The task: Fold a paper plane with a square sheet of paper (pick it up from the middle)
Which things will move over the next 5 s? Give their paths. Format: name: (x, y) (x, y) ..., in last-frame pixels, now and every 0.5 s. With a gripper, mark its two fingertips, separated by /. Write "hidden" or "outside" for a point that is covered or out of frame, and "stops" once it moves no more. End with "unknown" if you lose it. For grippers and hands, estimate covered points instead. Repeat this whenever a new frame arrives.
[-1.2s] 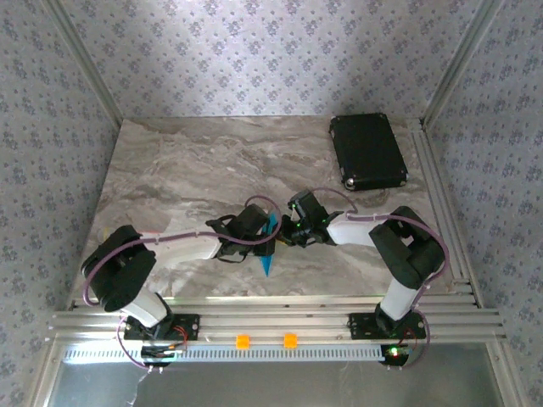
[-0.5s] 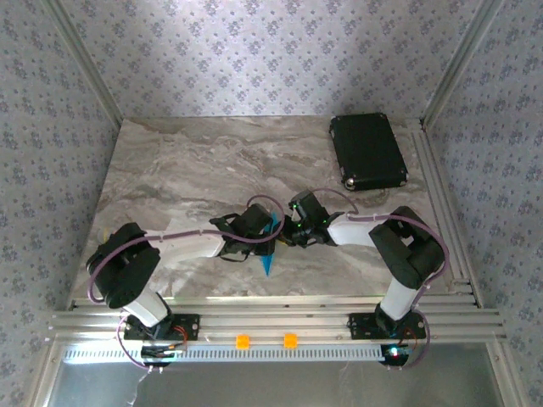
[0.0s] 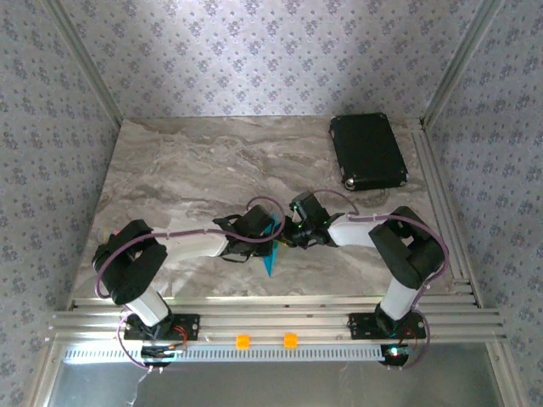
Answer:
blue paper plane: (270, 242) (271, 242) (271, 242) (271, 241) (265, 237) (253, 232) (249, 232) (250, 233) (252, 234) (255, 234) (256, 233)
robot's left gripper: (264, 247)/(268, 248) (267, 244)/(269, 244) (266, 247)/(270, 247) (267, 247)/(270, 247) (264, 241)/(264, 241) (248, 235)/(248, 235) (246, 235)/(246, 235) (245, 238)/(247, 238) (244, 239)/(249, 239) (243, 240)/(253, 239) (245, 239)/(258, 238)
robot's right gripper: (274, 237)/(276, 238) (275, 237)/(277, 239) (275, 237)/(278, 239) (277, 237)/(280, 239) (291, 226)/(298, 231) (305, 233)/(313, 238) (302, 236)/(310, 241) (300, 234)/(307, 240) (299, 234)/(307, 240) (299, 233)/(307, 239) (302, 231)/(311, 237)

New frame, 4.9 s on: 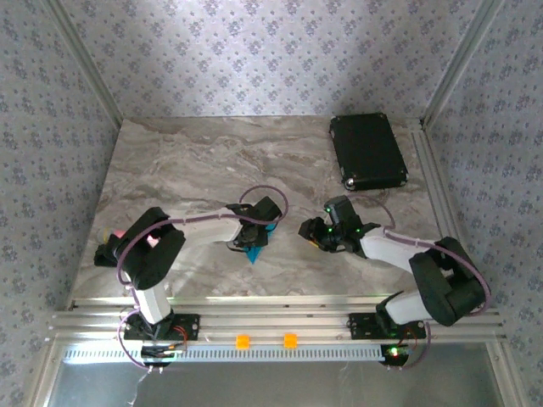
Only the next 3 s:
robot's left gripper: (246, 239)/(257, 238) (243, 228)/(257, 225) (166, 223)/(197, 212) (132, 220)/(163, 211) (143, 202)/(172, 196) (151, 197)/(180, 193) (151, 197)/(180, 193)
robot's right gripper: (300, 233)/(309, 239) (311, 226)/(322, 232) (361, 199)/(384, 205) (360, 200)/(384, 200) (358, 199)/(386, 199) (361, 195)/(390, 195) (361, 195)/(390, 195)

